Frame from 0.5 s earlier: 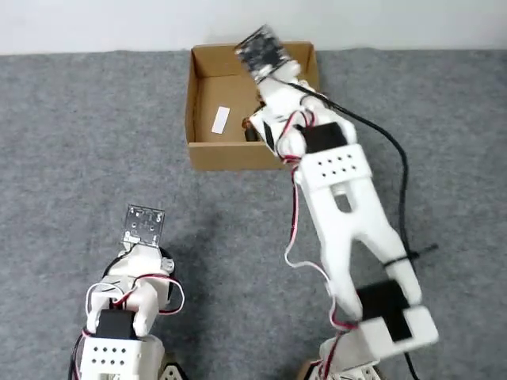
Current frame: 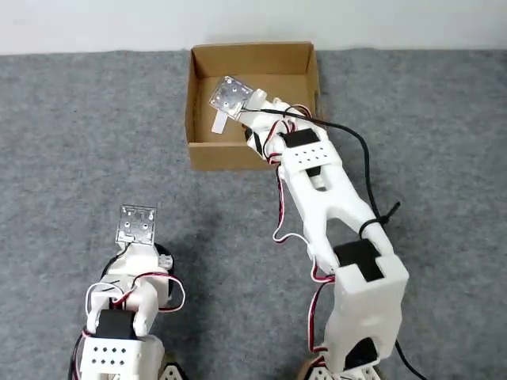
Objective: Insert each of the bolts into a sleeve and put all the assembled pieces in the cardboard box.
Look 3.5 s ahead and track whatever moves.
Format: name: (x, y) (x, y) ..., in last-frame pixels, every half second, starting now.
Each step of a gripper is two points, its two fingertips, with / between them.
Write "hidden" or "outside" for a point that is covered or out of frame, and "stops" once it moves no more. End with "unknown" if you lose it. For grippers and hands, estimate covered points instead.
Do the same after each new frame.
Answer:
right gripper: (258, 135)/(272, 121) (264, 133)/(278, 120) (270, 130)/(284, 120) (296, 159)/(310, 153) (327, 198)/(341, 194) (351, 232)/(365, 231) (349, 250)/(360, 250) (347, 261)/(356, 262)

